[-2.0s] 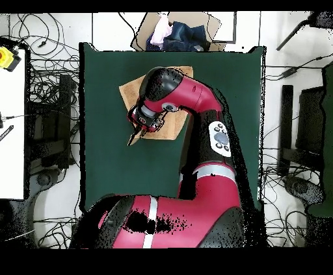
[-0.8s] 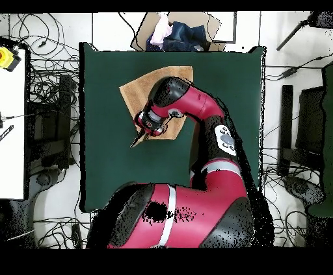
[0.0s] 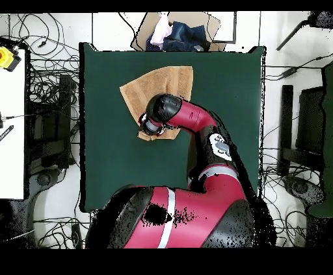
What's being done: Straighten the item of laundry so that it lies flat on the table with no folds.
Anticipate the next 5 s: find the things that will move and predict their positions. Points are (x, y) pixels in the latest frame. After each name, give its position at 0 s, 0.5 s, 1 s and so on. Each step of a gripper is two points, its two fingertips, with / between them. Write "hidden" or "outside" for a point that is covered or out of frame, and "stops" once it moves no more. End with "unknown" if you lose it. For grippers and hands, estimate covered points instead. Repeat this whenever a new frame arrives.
tan towel: (158, 102) (158, 102) (156, 105) (149, 122) (144, 128) stops
gripper: (148, 131)/(148, 131) (147, 133)/(147, 133) (134, 143)/(134, 143) (124, 156)/(124, 156) (120, 163)/(120, 163) (115, 161)/(123, 166) (114, 163)/(122, 169) (122, 145)/(131, 149) (126, 118)/(136, 122) (137, 96)/(147, 101) (146, 67)/(156, 72)

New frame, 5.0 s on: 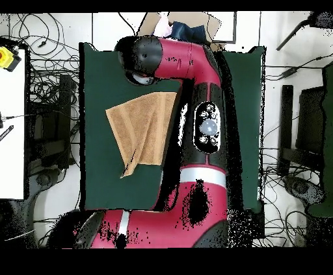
gripper: (145, 72)/(155, 76) (148, 62)/(157, 67) (149, 71)/(159, 77) (168, 76)/(178, 84) (181, 77)/(191, 84) (185, 79)/(196, 85) (173, 91)/(184, 97) (164, 106)/(174, 111) (165, 107)/(175, 111) (171, 106)/(180, 110) (166, 118)/(176, 122)

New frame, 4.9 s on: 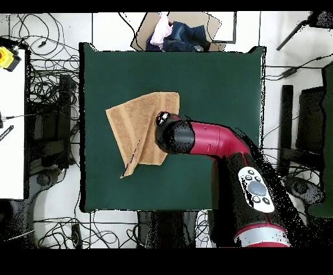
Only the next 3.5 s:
gripper: (167, 117)/(176, 121) (156, 133)/(166, 137) (153, 144)/(163, 147) (150, 147)/(160, 150) (147, 148)/(157, 150) (147, 149)/(157, 151) (147, 149)/(157, 151) (150, 152)/(160, 154)

